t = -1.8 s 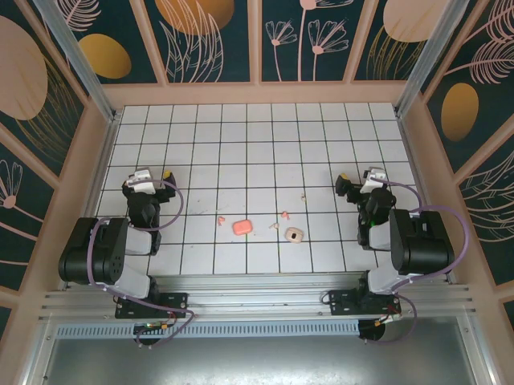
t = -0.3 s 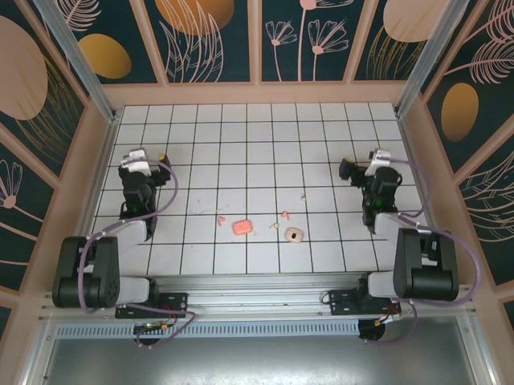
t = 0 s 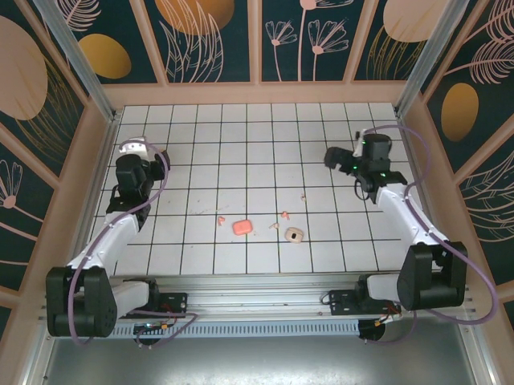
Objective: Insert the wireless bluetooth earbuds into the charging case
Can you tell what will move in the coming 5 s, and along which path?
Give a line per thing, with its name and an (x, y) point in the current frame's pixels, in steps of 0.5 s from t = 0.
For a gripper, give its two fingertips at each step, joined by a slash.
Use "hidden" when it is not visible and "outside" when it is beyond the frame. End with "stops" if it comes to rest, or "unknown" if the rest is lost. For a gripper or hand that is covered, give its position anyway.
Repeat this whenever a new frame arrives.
beige charging case: (294, 235) (294, 235) (294, 235) (294, 233) (294, 231) hidden hidden (232, 160) (231, 161) (229, 163) (238, 164)
robot's left gripper: (140, 155)/(160, 152) (169, 179)/(184, 176) (173, 186)/(189, 184) (173, 186)/(189, 184) (175, 187)/(190, 186) (193, 171)/(203, 173) (220, 166)/(229, 175) (228, 162)/(236, 172) (230, 160)/(238, 171) (232, 162)/(236, 167) (237, 162)/(240, 166)
robot's right gripper: (331, 154)/(357, 161) (294, 216)/(317, 223) (286, 230)/(307, 237) (284, 231)/(304, 237) (287, 235)/(304, 240) (278, 200)/(291, 206) (252, 156)/(260, 160) (235, 156)/(242, 161) (231, 160)/(238, 164) (230, 160)/(236, 165) (253, 158)/(263, 156)

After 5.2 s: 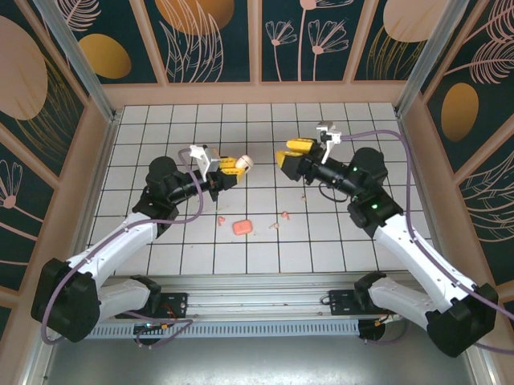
beige charging case: (244, 164) (250, 169) (251, 171) (251, 172) (253, 175) (253, 181) (245, 182) stops
robot's left gripper: (241, 164)/(243, 169) (247, 169)/(248, 173) (248, 170)/(249, 175) (248, 172)/(249, 177) (246, 164)/(249, 180) (245, 172)/(248, 189) (245, 177)/(247, 191) (246, 181)/(246, 187) (246, 180)/(247, 186) (246, 184)/(247, 190) (247, 179)/(248, 184)
robot's right gripper: (277, 153)/(287, 144) (269, 175)/(271, 158) (257, 184)/(256, 169) (256, 179)/(256, 172) (261, 178)/(261, 172) (265, 183)/(265, 178) (253, 184)/(253, 179) (253, 188)/(252, 175) (253, 183)/(253, 171) (257, 171)/(258, 160) (262, 182)/(263, 167)

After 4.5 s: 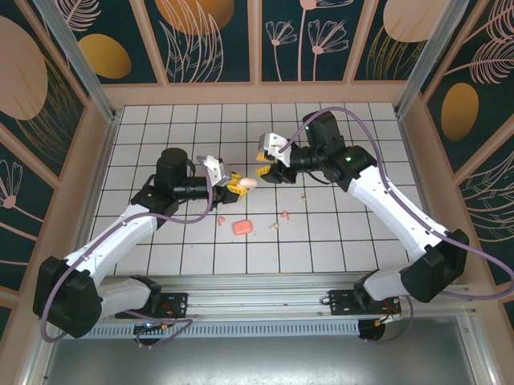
robot's right gripper: (257, 172)/(258, 160) (262, 182)/(262, 167) (253, 180)/(252, 165) (249, 178)/(249, 164) (250, 172)/(250, 158) (250, 168)/(251, 154) (251, 165)/(252, 151) (276, 159)/(284, 155) (289, 183)/(299, 183) (298, 191)/(307, 191) (297, 194)/(306, 194)

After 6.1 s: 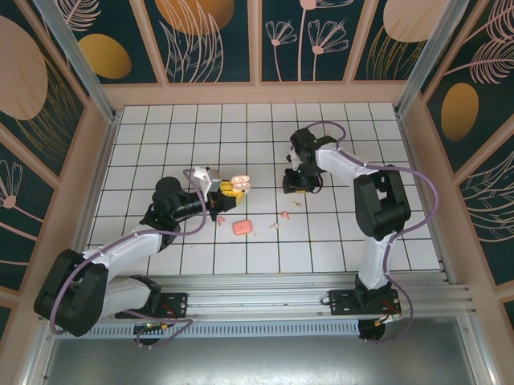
robot's right gripper: (288, 192)/(297, 192) (287, 200)/(296, 199) (284, 206)/(292, 204) (286, 203)/(295, 202) (294, 198)/(305, 198) (290, 202)/(300, 200) (294, 211)/(305, 209) (295, 207)/(305, 204) (301, 210)/(306, 199) (306, 222)/(305, 211) (303, 221)/(301, 211)

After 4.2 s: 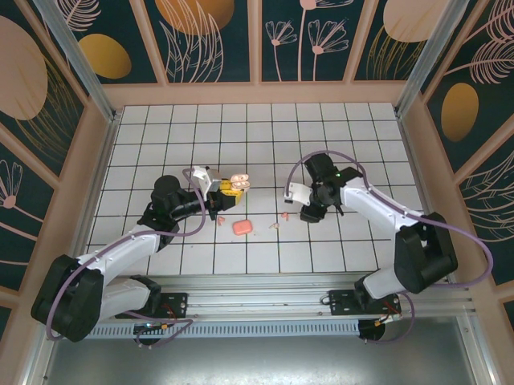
beige charging case: (239, 182) (239, 182) (239, 182) (239, 182) (239, 183) (239, 184) (240, 180) (241, 176) (242, 173) stops
beige earbud: hidden hidden hidden hidden hidden hidden hidden (272, 172) (261, 163) (254, 166) (252, 166)
robot's left gripper: (240, 187)/(242, 191) (240, 187)/(242, 191) (240, 187)/(242, 191) (240, 187)/(242, 191) (240, 188)/(242, 192) (240, 189)/(242, 193) (238, 185)/(240, 189) (241, 181)/(244, 185) (244, 176)/(246, 182) stops
robot's right gripper: (304, 216)/(307, 203) (305, 220)/(303, 210) (302, 219)/(300, 210) (301, 217)/(299, 208) (298, 213)/(296, 206) (297, 213)/(296, 209) (290, 200)/(290, 196) (272, 173)/(274, 168) (259, 168)/(260, 162) (254, 170)/(255, 165) (250, 171)/(251, 165)

